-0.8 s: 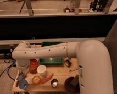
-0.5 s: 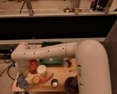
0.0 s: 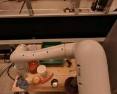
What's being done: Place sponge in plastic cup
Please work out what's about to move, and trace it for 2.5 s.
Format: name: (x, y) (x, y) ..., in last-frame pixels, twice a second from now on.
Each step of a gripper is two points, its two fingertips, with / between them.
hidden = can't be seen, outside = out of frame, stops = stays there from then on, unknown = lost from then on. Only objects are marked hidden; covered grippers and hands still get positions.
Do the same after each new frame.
blue sponge: (20, 81) (20, 83) (21, 84) stops
robot's right gripper: (22, 79)/(20, 78) (23, 81)/(18, 80) (24, 82)/(18, 81) (25, 83)/(18, 82) (27, 83)/(15, 82) (26, 83)/(14, 81)

